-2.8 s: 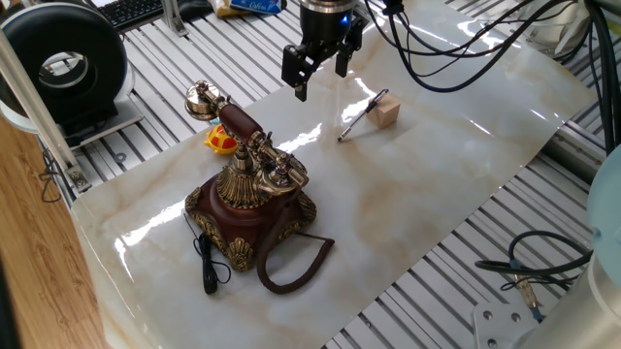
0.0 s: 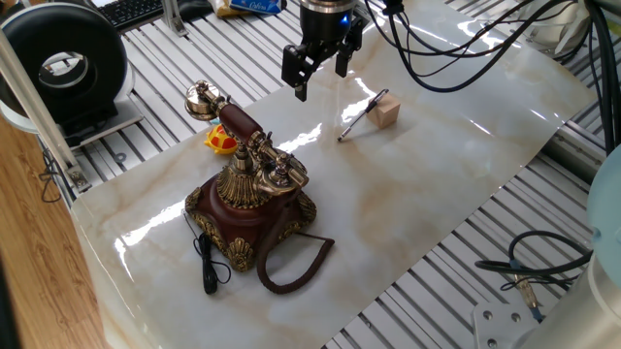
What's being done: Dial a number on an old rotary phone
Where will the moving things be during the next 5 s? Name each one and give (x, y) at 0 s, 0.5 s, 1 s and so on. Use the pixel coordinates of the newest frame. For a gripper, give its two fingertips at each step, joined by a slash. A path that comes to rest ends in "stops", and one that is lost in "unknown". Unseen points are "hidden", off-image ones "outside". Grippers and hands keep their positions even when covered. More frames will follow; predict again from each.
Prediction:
gripper: (301, 96)/(338, 76) (301, 96)/(338, 76) (301, 96)/(338, 76) (305, 93)/(321, 81) (303, 96)/(318, 80) (306, 95)/(318, 77) (309, 98)/(318, 78) (307, 102)/(316, 83) (322, 103)/(328, 83) (345, 108)/(348, 88) (358, 105)/(355, 83)

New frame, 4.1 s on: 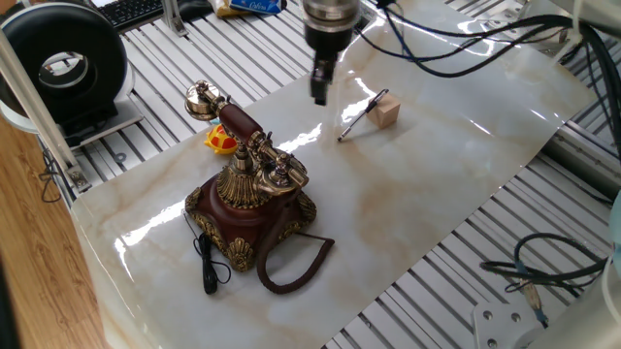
gripper: (320, 103)/(326, 83) (343, 108)/(347, 87) (357, 106)/(354, 84) (364, 103)/(356, 81) (366, 106)/(355, 84) (363, 110)/(351, 89) (366, 115)/(352, 94) (366, 119)/(352, 98) (368, 123)/(352, 103) (372, 128)/(355, 109) (374, 129)/(358, 110)

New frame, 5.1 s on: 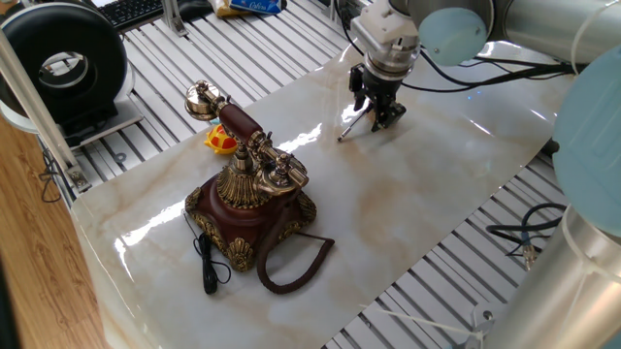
black and silver pen: (364, 114) (364, 114) (364, 116) (362, 113) (364, 110) (366, 105) (365, 103) (359, 102) (355, 102) (347, 111) (344, 119)
gripper: (374, 129)/(358, 110) (371, 127)/(360, 114) (364, 122)/(364, 121) (361, 119)/(361, 118) (361, 115)/(361, 115) (368, 110)/(368, 110) (364, 108)/(364, 108) (357, 109)/(357, 108) (353, 109)/(352, 108) (347, 115)/(347, 115) (342, 126)/(342, 126)

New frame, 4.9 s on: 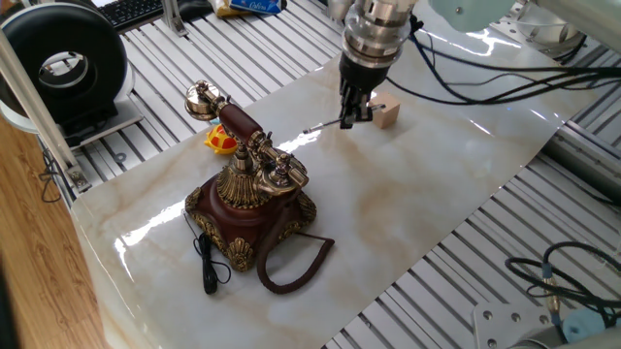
black and silver pen: (344, 118) (342, 123) (334, 129) (324, 136) (322, 137) (320, 138) (318, 140) stops
gripper: (344, 124)/(344, 123) (340, 130)/(340, 129) (330, 137)/(330, 136) (323, 140)/(323, 139) (320, 141)/(319, 141) (318, 143)/(318, 143) (316, 146)/(315, 145) stops

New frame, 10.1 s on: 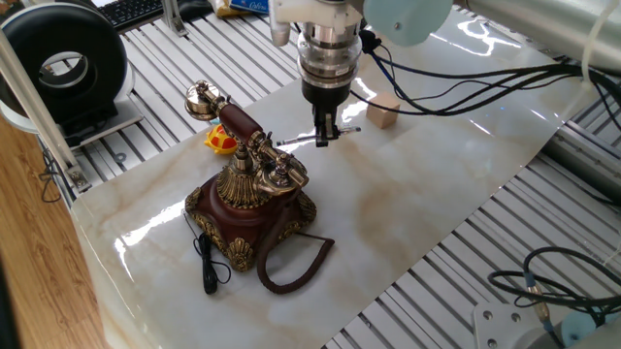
black and silver pen: (318, 136) (318, 144) (321, 148) (325, 153) (326, 156) (323, 158) (320, 156) (320, 154) (321, 152) (323, 151) (325, 148)
gripper: (320, 142)/(320, 141) (319, 151)/(319, 150) (320, 155)/(320, 155) (324, 161)/(324, 160) (324, 166)/(324, 165) (323, 165)/(323, 165) (320, 163)/(320, 162) (321, 161)/(321, 160) stops

